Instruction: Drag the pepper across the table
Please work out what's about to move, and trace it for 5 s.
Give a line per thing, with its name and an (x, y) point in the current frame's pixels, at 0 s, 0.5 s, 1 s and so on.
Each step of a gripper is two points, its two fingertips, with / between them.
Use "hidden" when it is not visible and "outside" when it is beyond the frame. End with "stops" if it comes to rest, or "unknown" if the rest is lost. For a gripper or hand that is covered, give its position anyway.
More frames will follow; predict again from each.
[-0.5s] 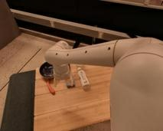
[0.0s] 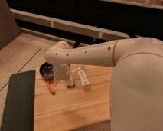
robot's right gripper: (57, 86)/(73, 84) (57, 86)/(73, 84) (57, 86)/(73, 84) (57, 86)/(73, 84) (56, 82)/(72, 79) (41, 75)/(56, 67) (44, 80)/(58, 73) (42, 85)/(56, 78) (42, 89)/(56, 82) (42, 90)/(55, 83) (43, 89)/(56, 83)

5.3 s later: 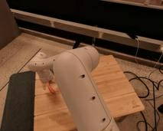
robot's right gripper: (44, 89)/(57, 82) (45, 90)/(57, 82) (43, 90)/(55, 82) (42, 93)/(54, 85) (44, 95)/(55, 87) (49, 91)/(51, 90) (45, 90)/(46, 89) (38, 91)/(39, 91) (28, 92)/(29, 91) (26, 95)/(32, 88) (22, 98)/(34, 84)

